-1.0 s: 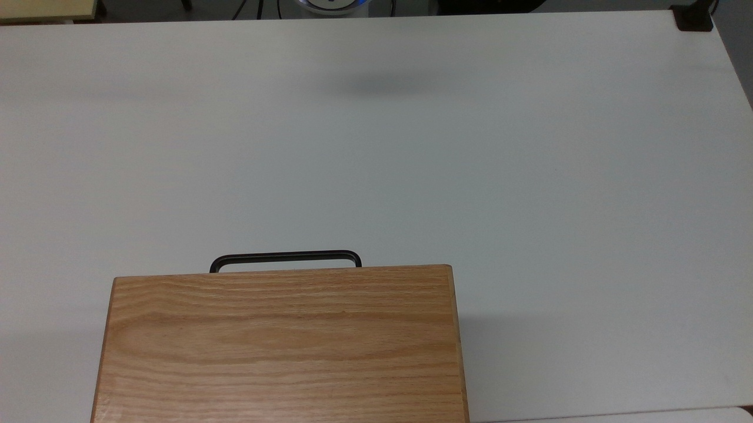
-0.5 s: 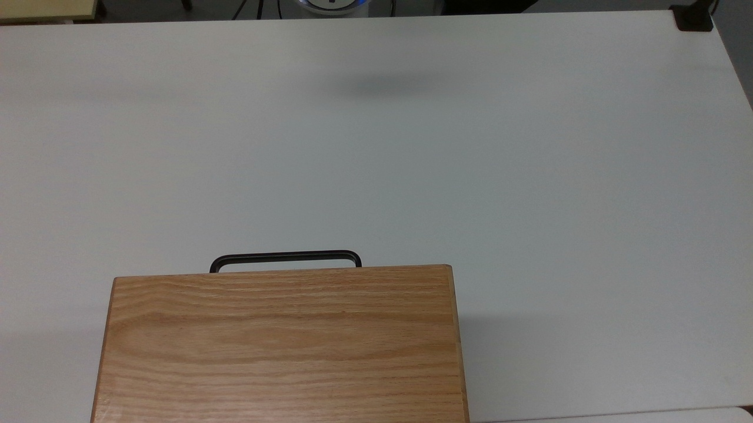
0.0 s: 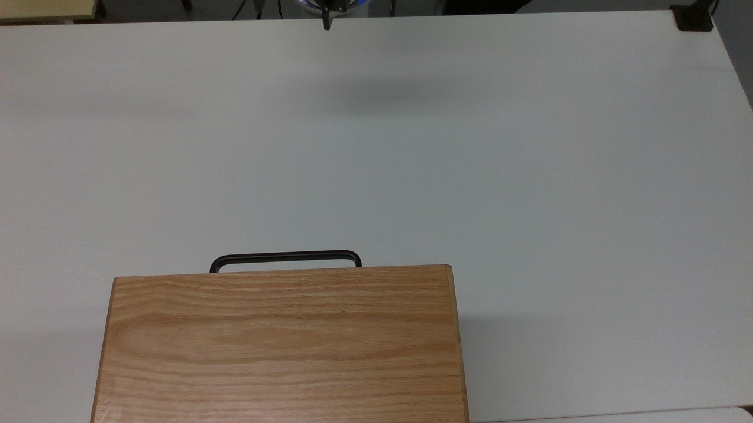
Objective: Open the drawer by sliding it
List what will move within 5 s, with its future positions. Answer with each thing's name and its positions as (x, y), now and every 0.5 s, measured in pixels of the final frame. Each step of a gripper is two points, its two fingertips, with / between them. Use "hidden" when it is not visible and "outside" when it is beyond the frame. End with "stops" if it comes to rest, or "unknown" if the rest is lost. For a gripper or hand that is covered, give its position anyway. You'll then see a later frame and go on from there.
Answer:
wooden drawer with black handle: (286, 357) (286, 357) (286, 357) (286, 357) (286, 357) (286, 357) (286, 357) (287, 351) (288, 319) (292, 273) (294, 241)
gripper: (264, 11)/(325, 28) (275, 67)/(311, 104) (297, 143)/(306, 177) (293, 196)/(286, 215) (297, 220)/(288, 233) (288, 239)/(279, 251) (285, 262)/(280, 271) (285, 266)/(283, 270) (288, 230)/(286, 233) (290, 185)/(289, 187) (292, 156)/(291, 158)

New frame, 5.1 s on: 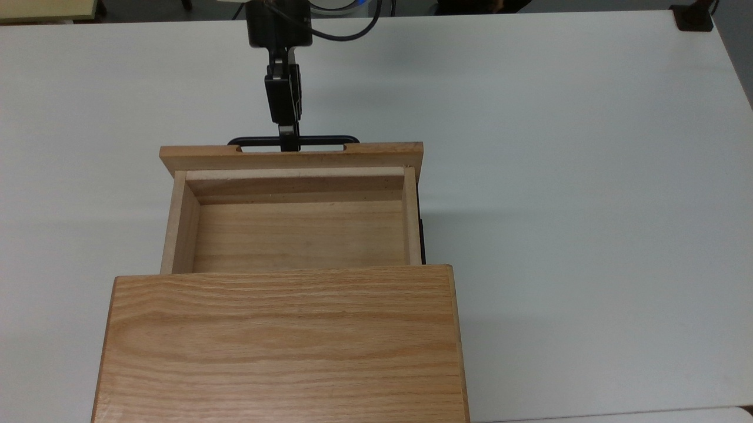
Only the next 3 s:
wooden drawer with black handle: (294, 234) (296, 215) (295, 200) stops
gripper: (293, 151)/(292, 153) (299, 135)/(298, 137) (313, 114)/(310, 131) (307, 45)/(304, 68) outside/(345, 10) outside outside

